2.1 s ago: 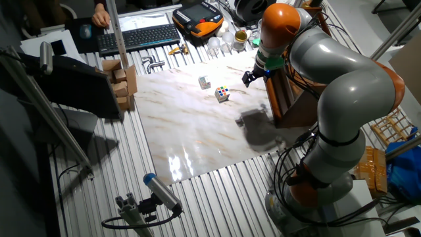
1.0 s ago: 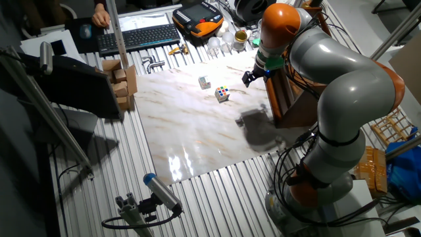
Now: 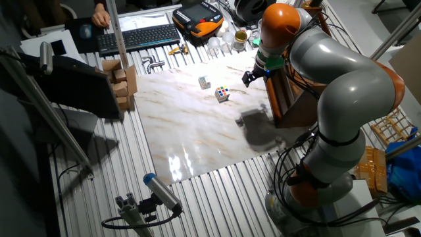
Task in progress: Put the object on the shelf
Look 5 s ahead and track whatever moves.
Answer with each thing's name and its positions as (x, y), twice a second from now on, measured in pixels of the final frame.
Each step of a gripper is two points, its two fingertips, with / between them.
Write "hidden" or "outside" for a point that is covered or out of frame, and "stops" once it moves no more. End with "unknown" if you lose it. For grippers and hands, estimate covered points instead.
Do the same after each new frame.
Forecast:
gripper: (246, 86)/(263, 82) (248, 86)/(260, 83) (251, 86)/(256, 84) (254, 85)/(254, 85) (253, 85)/(253, 85) (251, 87)/(251, 87) (247, 89)/(247, 89) (242, 89)/(242, 89) (238, 89)/(238, 89) (234, 90)/(234, 90) (232, 89)/(232, 89)

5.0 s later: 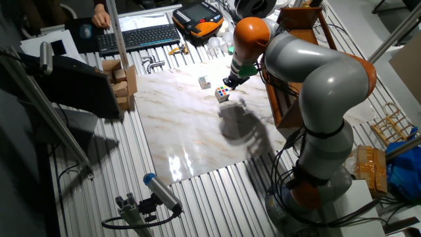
gripper: (232, 89)/(232, 89) (232, 89)/(232, 89) (232, 89)/(232, 89) (232, 89)/(232, 89) (231, 89)/(231, 89) (226, 90)/(231, 88) (221, 91)/(233, 87) (218, 93)/(233, 88) stops

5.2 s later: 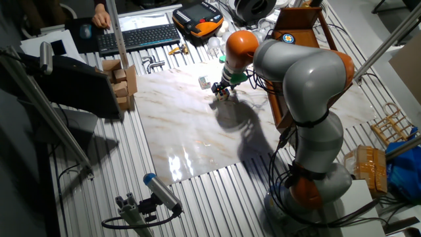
Rubik's cube: (222, 94) (222, 94) (222, 94) (222, 93) (222, 93) (224, 92) (228, 88) (235, 84) stops
gripper: (215, 94)/(230, 89) (215, 95)/(229, 91) (216, 95)/(227, 92) (217, 94)/(227, 92) (218, 94)/(226, 92) (220, 92)/(229, 89) (225, 87)/(235, 84) (231, 85)/(240, 83) stops

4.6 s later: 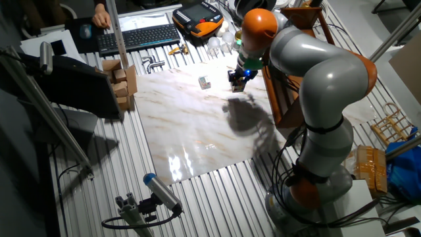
Rubik's cube: (237, 84) (237, 84) (242, 79) (250, 76) (254, 75) (254, 75) (254, 75) (255, 74) (260, 71) (265, 67) (271, 63)
gripper: (232, 84)/(242, 83) (232, 85)/(242, 83) (237, 79)/(247, 78) (245, 76)/(255, 74) (248, 76)/(259, 73) (249, 75)/(259, 73) (249, 75)/(259, 74) (249, 75)/(260, 73) (254, 71)/(265, 69) (261, 66)/(271, 64) (266, 62)/(277, 59)

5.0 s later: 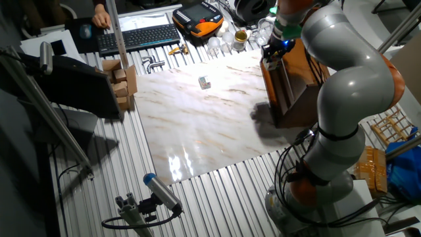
Rubik's cube: (271, 63) (275, 60) (277, 58) (278, 58) (278, 58) (282, 60) (288, 63) (293, 67) (298, 70) (301, 71) (304, 71)
gripper: (266, 62)/(277, 59) (270, 59)/(281, 56) (273, 58)/(284, 54) (273, 57)/(283, 55) (273, 57)/(283, 55) (277, 59)/(288, 57) (283, 62)/(293, 59) (288, 67)/(299, 64) (293, 70)/(303, 68) (295, 72)/(305, 69) (298, 71)/(308, 69)

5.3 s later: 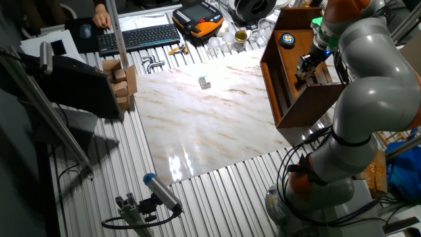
gripper: (300, 71)/(310, 68) (300, 72)/(310, 69) (300, 71)/(310, 69) (299, 71)/(309, 69) (297, 70)/(312, 68) (293, 65)/(310, 62) (287, 62)/(298, 60) (278, 64)/(282, 63) (267, 67)/(267, 67) (258, 74)/(258, 74) (252, 82)/(252, 82)

